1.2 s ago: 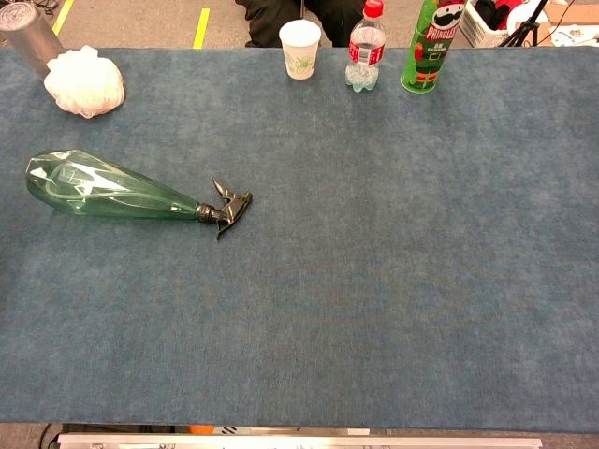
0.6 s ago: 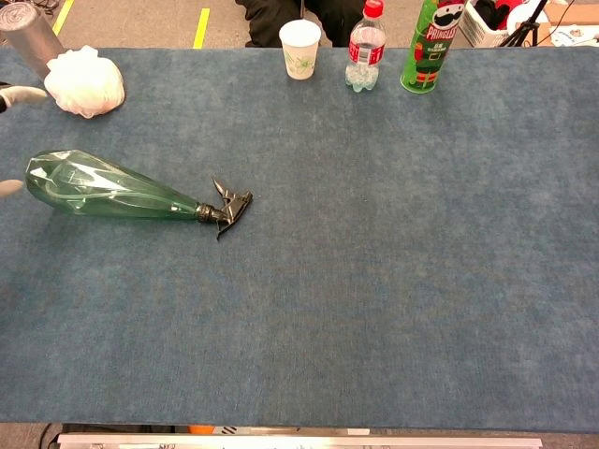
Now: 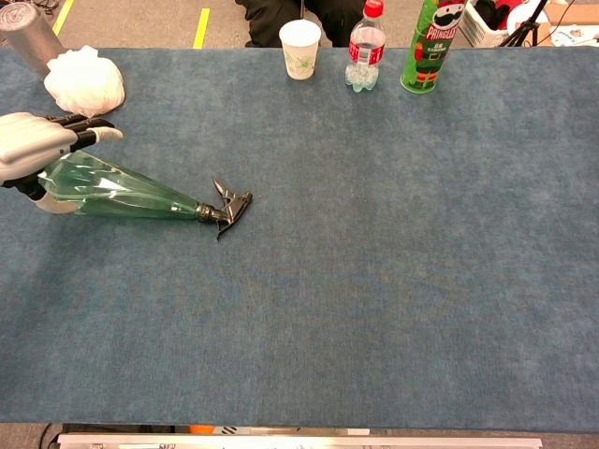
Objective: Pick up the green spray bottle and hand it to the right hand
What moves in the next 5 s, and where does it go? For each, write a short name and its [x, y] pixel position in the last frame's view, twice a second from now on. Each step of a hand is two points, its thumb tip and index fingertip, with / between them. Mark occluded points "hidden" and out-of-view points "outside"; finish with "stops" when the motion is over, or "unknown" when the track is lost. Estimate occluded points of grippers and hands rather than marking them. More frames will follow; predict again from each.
green spray bottle: [126, 193] [125, 194] [137, 182] [167, 149] [202, 113] [233, 100] [259, 99] [273, 100] [269, 97] [274, 97] [276, 95]
left robot hand: [77, 206]/[122, 135] [79, 213]/[123, 148] [88, 206]/[127, 145] [118, 190]/[148, 123] [158, 177]/[180, 99] [199, 171]/[214, 92] [227, 174]/[241, 94] [243, 176]/[252, 98] [245, 170]/[248, 94] [251, 173]/[256, 97] [256, 172]/[263, 100]
right robot hand: outside outside outside outside [502, 108]/[493, 27] [440, 122]/[432, 18] [374, 114]/[378, 0] [328, 97]/[344, 0] [303, 77]/[323, 0] [296, 57]/[318, 0] [285, 42]/[313, 0]

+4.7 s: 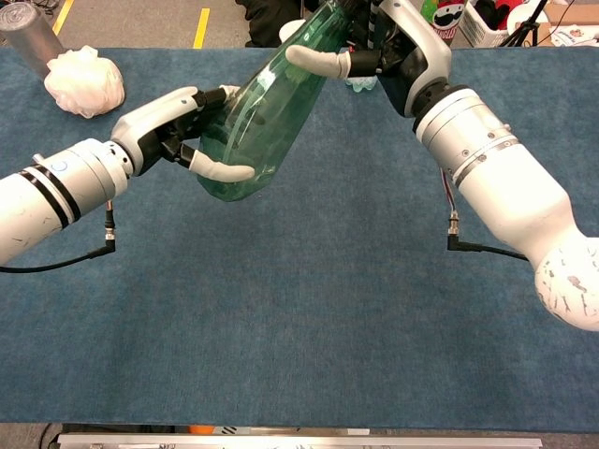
green spray bottle: [276, 96] [276, 94] [277, 92] [278, 91] [279, 90] [280, 87] [282, 84] [283, 82] [296, 82] [352, 84] [377, 73]
left robot hand: [255, 172]/[260, 97] [257, 172]/[265, 101] [260, 170]/[270, 100] [261, 170]/[271, 101] [261, 169]/[272, 101] [261, 166]/[273, 98] [262, 163]/[271, 95] [265, 143]/[268, 90] [259, 116]/[264, 82] [238, 88]/[252, 78] [213, 91]/[227, 72]
right robot hand: [286, 53]/[313, 0] [283, 34]/[313, 0] [285, 20]/[315, 0] [289, 12]/[319, 0] [291, 7]/[321, 0] [296, 4]/[325, 0] [300, 1]/[328, 0] [301, 0]/[330, 0] [304, 0]/[334, 0] [317, 0]/[346, 0] [358, 0]/[381, 0]

